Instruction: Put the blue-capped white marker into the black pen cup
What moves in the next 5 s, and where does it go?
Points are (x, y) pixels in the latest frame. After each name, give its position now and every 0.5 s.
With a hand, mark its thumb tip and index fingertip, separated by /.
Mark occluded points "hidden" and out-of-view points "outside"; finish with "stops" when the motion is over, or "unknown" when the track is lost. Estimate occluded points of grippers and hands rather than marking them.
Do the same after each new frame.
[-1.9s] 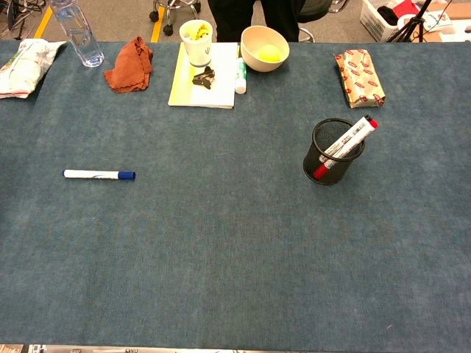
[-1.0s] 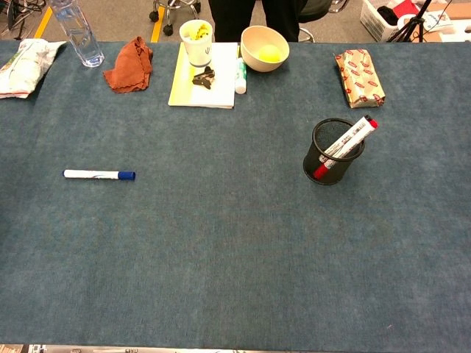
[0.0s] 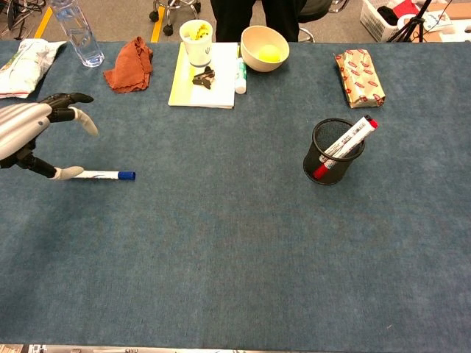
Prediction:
left robot hand: (82, 169)/(96, 135) (101, 175)/(114, 143) (112, 181)/(123, 153) (111, 184)/(120, 160) (110, 183)/(117, 163) (110, 182)/(116, 164) (114, 182)/(116, 165) (113, 181)/(113, 167) (114, 182)/(112, 168) (113, 179)/(112, 168) (113, 176)/(114, 165)

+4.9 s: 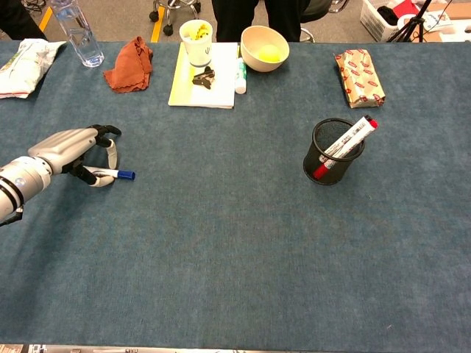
blue-capped white marker: (99, 172) (105, 157) (82, 121) (62, 84) (47, 61) (41, 63) (41, 69) (39, 73) (37, 75) (34, 78) (31, 80)
left robot hand: (113, 179)/(113, 168) (117, 165)/(118, 154) (94, 125)/(92, 112) (72, 86)/(66, 71) (56, 63)/(47, 45) (50, 64)/(41, 47) (50, 71)/(41, 54) (48, 74)/(39, 58) (46, 76)/(38, 60) (43, 78)/(34, 62) (41, 80)/(31, 63)
right robot hand: outside outside outside (449, 145)/(453, 53) (423, 159)/(426, 68) (409, 170)/(424, 86) (392, 174)/(412, 97) (370, 173)/(386, 98) (351, 173)/(362, 101) (336, 174)/(346, 103) (329, 176)/(334, 115)

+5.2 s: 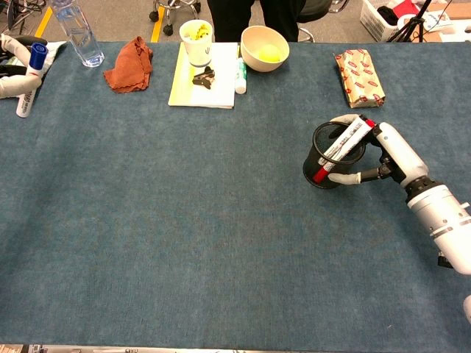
blue-capped white marker: (31, 80) (32, 82) (43, 71) (75, 55) (113, 44) (141, 31) (160, 17) (175, 16) (187, 10) (191, 1) (198, 2)
black mesh pen cup: (333, 155) (333, 154) (328, 145) (314, 137) (296, 139) (276, 141) (260, 141) (249, 134) (233, 123) (208, 105) (202, 105)
red-capped white marker: (344, 151) (344, 150) (339, 141) (325, 133) (306, 135) (286, 136) (269, 135) (258, 128) (243, 117) (219, 99) (213, 99)
black-capped white marker: (339, 145) (338, 144) (333, 135) (319, 127) (300, 129) (279, 132) (263, 131) (251, 124) (235, 112) (211, 93) (205, 93)
left robot hand: (40, 80)/(31, 64) (41, 83)/(32, 66) (52, 73)/(43, 55) (83, 56)/(75, 37) (122, 43)/(114, 24) (150, 25)/(142, 7) (170, 7)/(162, 0) (187, 2)/(178, 0) (200, 0)/(191, 0) (205, 0)/(197, 0) (214, 0)/(206, 0)
right robot hand: (329, 176)/(330, 121) (328, 175)/(331, 120) (323, 168)/(326, 109) (309, 160)/(311, 101) (292, 161)/(292, 103) (273, 163)/(272, 106) (258, 161)/(255, 107) (247, 155)/(242, 99) (231, 146)/(227, 87) (209, 130)/(202, 67) (203, 129)/(196, 67)

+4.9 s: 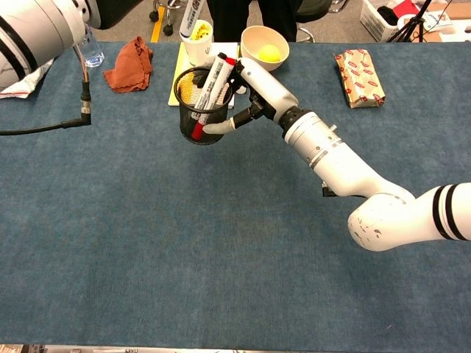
blue-capped white marker: (197, 1) (206, 4) (206, 5) (209, 6) (219, 7) (220, 28) (219, 91) (224, 102) (236, 100) (250, 108) (262, 124)
black mesh pen cup: (203, 105) (197, 106) (197, 107) (198, 107) (199, 108) (200, 110) (201, 110) (206, 107) (218, 103) (234, 110) (248, 127)
red-capped white marker: (214, 99) (208, 99) (208, 101) (208, 101) (209, 102) (211, 103) (214, 104) (218, 102) (230, 98) (246, 104) (259, 122)
black-capped white marker: (206, 93) (200, 93) (201, 94) (201, 94) (202, 96) (203, 97) (205, 100) (209, 97) (223, 92) (239, 99) (253, 117)
left robot hand: (213, 0)/(205, 0) (221, 0)/(213, 0) (220, 0)/(213, 0) (217, 0)/(215, 0) (208, 0)/(221, 0) (204, 0)/(220, 0) (201, 0)/(217, 0) (192, 0)/(209, 0) (167, 0)/(186, 0) (136, 0)/(155, 0) (117, 0)/(134, 0)
right robot hand: (204, 129)/(197, 67) (197, 130)/(192, 68) (198, 131)/(193, 68) (198, 131)/(193, 69) (200, 132)/(194, 70) (201, 134)/(194, 71) (202, 134)/(195, 71) (206, 131)/(199, 68) (218, 128)/(212, 64) (234, 134)/(229, 71) (248, 150)/(243, 90)

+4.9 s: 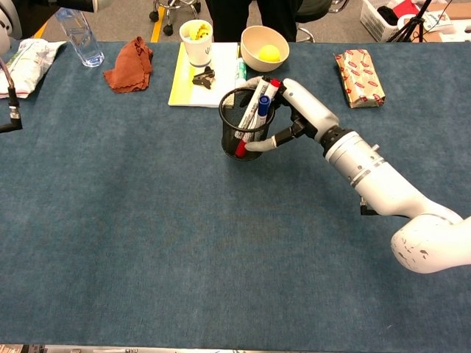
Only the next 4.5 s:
blue-capped white marker: (259, 122) (274, 132) (276, 147) (275, 159) (260, 163) stops
black mesh pen cup: (246, 124) (255, 142) (260, 151) (263, 158) stops
red-capped white marker: (258, 118) (266, 136) (269, 146) (271, 153) (268, 149) stops
black-capped white marker: (251, 113) (260, 132) (261, 143) (263, 150) (262, 146) stops
left robot hand: (116, 0)/(134, 0) (118, 0)/(133, 0) (114, 1)/(129, 0) (107, 4)/(123, 2) (92, 16)/(110, 11) (61, 37)/(80, 30) (18, 63)/(29, 50) outside outside outside
right robot hand: (246, 146)/(242, 86) (256, 163)/(249, 107) (266, 175)/(251, 108) (278, 181)/(255, 103) (305, 159)/(277, 66) (361, 125)/(336, 17) (430, 116)/(419, 0) outside outside outside

